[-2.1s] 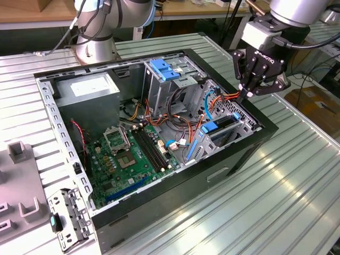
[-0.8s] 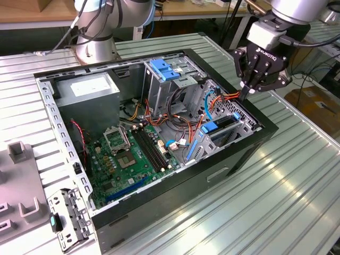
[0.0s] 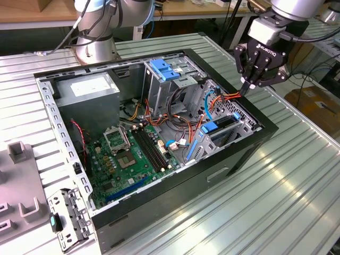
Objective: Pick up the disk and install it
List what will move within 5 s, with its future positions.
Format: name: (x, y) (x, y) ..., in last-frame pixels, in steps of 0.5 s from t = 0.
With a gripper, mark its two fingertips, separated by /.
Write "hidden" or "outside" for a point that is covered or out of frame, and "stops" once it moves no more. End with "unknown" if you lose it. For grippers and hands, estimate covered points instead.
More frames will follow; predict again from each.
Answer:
gripper: (245, 91)/(245, 91) (245, 91)/(245, 91) (245, 91)/(245, 91) (245, 91)/(245, 91) (245, 91)/(245, 91) (245, 90)/(245, 91) (245, 88)/(245, 88) (243, 85)/(246, 86) (241, 85)/(247, 87) (240, 86)/(246, 88) (239, 88)/(245, 89)

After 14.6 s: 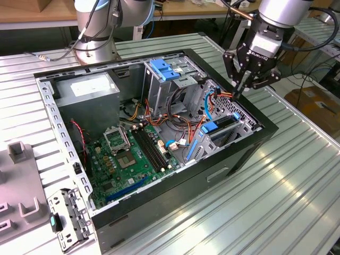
black power connector with coloured wires: (234, 97) (233, 97) (233, 97) (232, 97) (232, 98) (231, 98) (230, 98) (229, 98) (228, 99) stops
gripper: (236, 93)/(238, 94) (236, 93)/(238, 95) (236, 93)/(238, 95) (236, 94)/(238, 95) (236, 94)/(238, 95) (236, 94)/(238, 95) (234, 94)/(237, 96) (232, 95)/(234, 97) (232, 96)/(234, 98) (232, 96)/(234, 98) (229, 97)/(231, 99)

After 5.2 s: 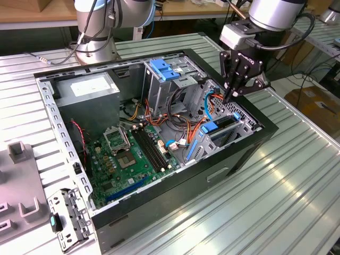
black power connector with coloured wires: (225, 100) (226, 102) (226, 104) (227, 107) (227, 109) (227, 110) (227, 111) (227, 111) (226, 112) stops
gripper: (228, 98)/(230, 99) (229, 98)/(231, 100) (229, 104)/(230, 105) (229, 105)/(231, 107) (230, 108)/(232, 110) (230, 109)/(232, 111) (230, 109)/(232, 111) (230, 110)/(232, 112) stops

